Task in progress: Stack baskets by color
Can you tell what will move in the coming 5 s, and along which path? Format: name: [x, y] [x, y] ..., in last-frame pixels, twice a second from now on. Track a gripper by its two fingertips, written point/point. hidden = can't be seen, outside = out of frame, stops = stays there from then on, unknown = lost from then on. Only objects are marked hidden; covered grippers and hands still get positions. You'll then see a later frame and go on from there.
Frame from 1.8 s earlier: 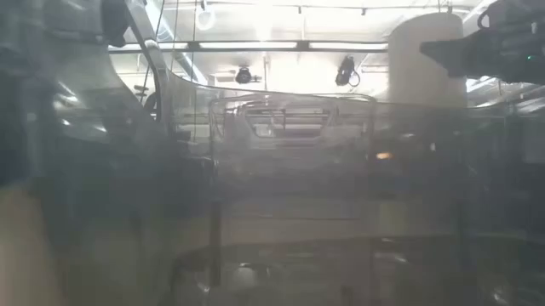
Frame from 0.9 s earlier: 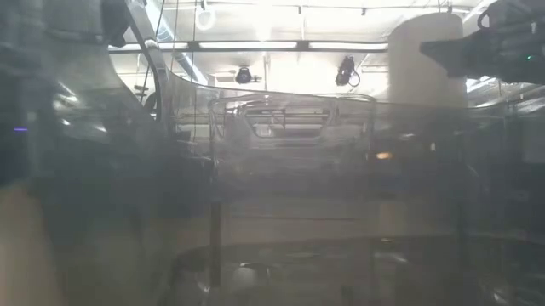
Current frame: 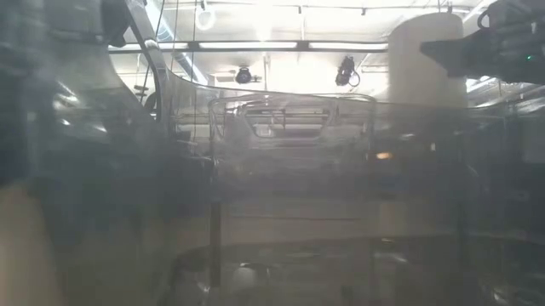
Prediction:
robot's right gripper: [418, 48]/[417, 49] [418, 48]/[417, 49] [418, 48]/[417, 49] [418, 48]/[417, 49] [420, 34]/[419, 37] [425, 6]/[424, 8] [399, 94]/[400, 96] [361, 90]/[362, 92] [323, 47]/[324, 51] [357, 83]/[361, 96] [361, 59]/[368, 73]

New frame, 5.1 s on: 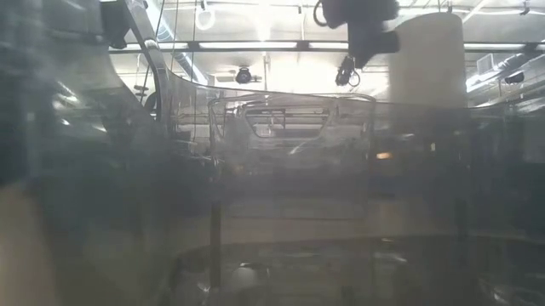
robot's right gripper: [355, 57]/[362, 69] [346, 63]/[352, 77] [351, 64]/[358, 78] [314, 88]/[320, 98] [298, 37]/[300, 58] outside/[303, 38] [271, 72]/[276, 103] [272, 75]/[281, 105] [273, 93]/[285, 119] [293, 151]/[304, 158] [299, 155]/[303, 158]

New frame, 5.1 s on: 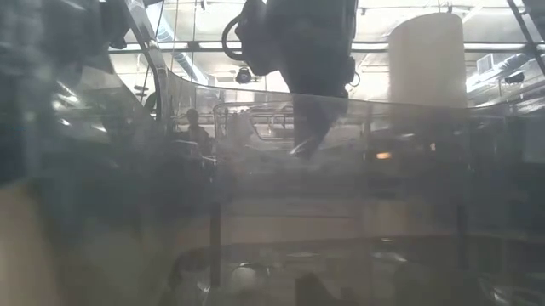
clear plastic basket: [293, 160] [302, 118] [301, 74] [288, 73] [289, 76] [307, 92] [319, 112] [325, 137] [325, 145] [325, 151] [326, 158]
robot's right gripper: [302, 156]/[304, 157] [317, 98]/[317, 98] outside outside outside [270, 42]/[270, 43] [278, 68]/[279, 68] [276, 102]/[277, 103] [287, 109]/[288, 109] [295, 109]/[295, 109] [297, 127]/[298, 127]

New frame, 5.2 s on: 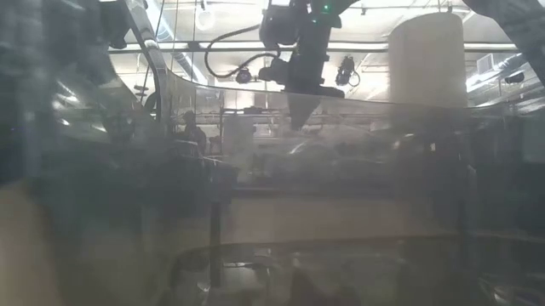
robot's left gripper: [139, 11]/[137, 10] [138, 10]/[137, 10] [138, 10]/[137, 10] [138, 10]/[137, 10] [138, 10]/[136, 8] [141, 11]/[139, 7] [144, 15]/[143, 12] [145, 44]/[145, 41] [160, 80]/[162, 75] [163, 100]/[168, 92] [149, 137]/[145, 135]
robot's right gripper: [294, 129]/[296, 129] [275, 121]/[284, 126] [269, 95]/[280, 107] [225, 29]/[229, 55] outside/[256, 15] outside outside outside outside outside outside

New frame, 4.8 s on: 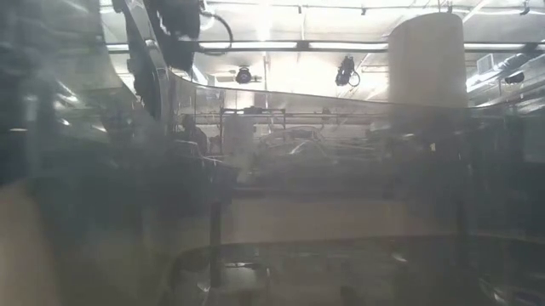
clear plastic basket: [177, 173] [177, 173] [177, 173] [177, 173] [181, 166] [207, 126] [252, 73] [289, 58] [300, 86] [302, 101] [286, 135]
robot's left gripper: [153, 123]/[152, 118] [148, 147]/[137, 146] [148, 164]/[137, 164] [149, 177]/[139, 177] [145, 175]/[144, 175] [173, 119]/[172, 119] [226, 81]/[226, 81] [276, 69]/[276, 70] [280, 105]/[279, 105] [264, 118]/[263, 118] [236, 130]/[235, 130]

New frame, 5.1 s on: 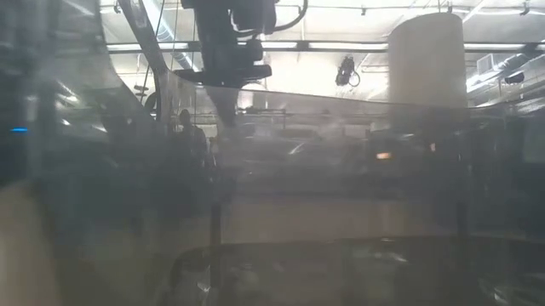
clear plastic basket: [283, 143] [281, 150] stops
robot's left gripper: [230, 131]/[229, 131] [232, 130]/[223, 132] [217, 103]/[207, 107] [162, 93]/[156, 88] [95, 121]/[81, 114] [80, 165]/[57, 159] [89, 181]/[66, 179] [71, 209]/[51, 211] [58, 208]/[57, 208] [54, 169]/[54, 169] [71, 116]/[71, 116]

